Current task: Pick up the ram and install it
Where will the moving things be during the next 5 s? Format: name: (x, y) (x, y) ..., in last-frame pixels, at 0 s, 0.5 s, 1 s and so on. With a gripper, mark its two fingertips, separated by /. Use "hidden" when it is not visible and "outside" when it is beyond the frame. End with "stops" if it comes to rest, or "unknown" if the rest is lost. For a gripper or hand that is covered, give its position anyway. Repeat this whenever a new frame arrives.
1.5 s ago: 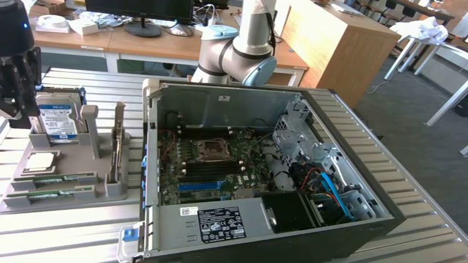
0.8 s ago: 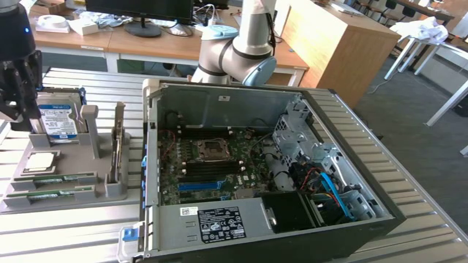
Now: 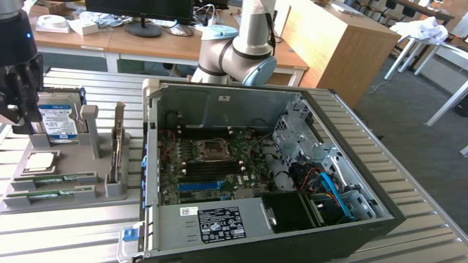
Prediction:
gripper: (33, 122)/(26, 133) (34, 124)/(26, 135) (35, 126)/(27, 137) (36, 128)/(28, 139) (36, 129)/(29, 140) (37, 131)/(30, 142) (38, 133)/(31, 145) (39, 136)/(32, 147) (40, 139)/(33, 150) (41, 142)/(34, 153) (42, 145)/(35, 156)

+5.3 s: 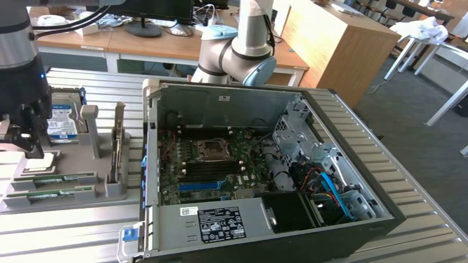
gripper: (43, 146)/(36, 157) (43, 148)/(37, 160) (44, 151)/(38, 162) (45, 153)/(39, 164) (46, 155)/(40, 167) (47, 158)/(41, 169) (47, 160)/(42, 171) (48, 160)/(42, 172) (47, 162)/(42, 173) stops

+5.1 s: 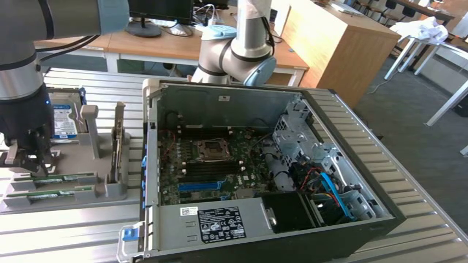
gripper: (46, 164)/(40, 176) (46, 166)/(41, 177) (47, 168)/(42, 180) (48, 170)/(43, 182) (49, 172)/(44, 184) (49, 173)/(44, 184) (48, 175)/(43, 186) (48, 176)/(43, 187) (49, 177)/(44, 189) (50, 180)/(45, 191) (50, 181)/(45, 193)

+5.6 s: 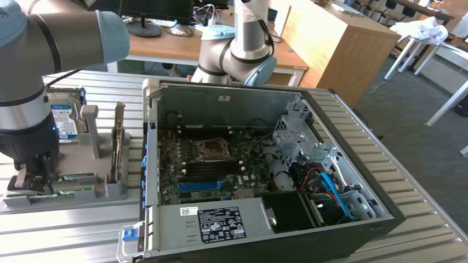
gripper: (51, 182)/(46, 194) (52, 182)/(47, 194) (55, 182)/(50, 194) (58, 182)/(53, 194) (62, 182)/(57, 194) (63, 182)/(59, 194) (64, 183)/(59, 194) stops

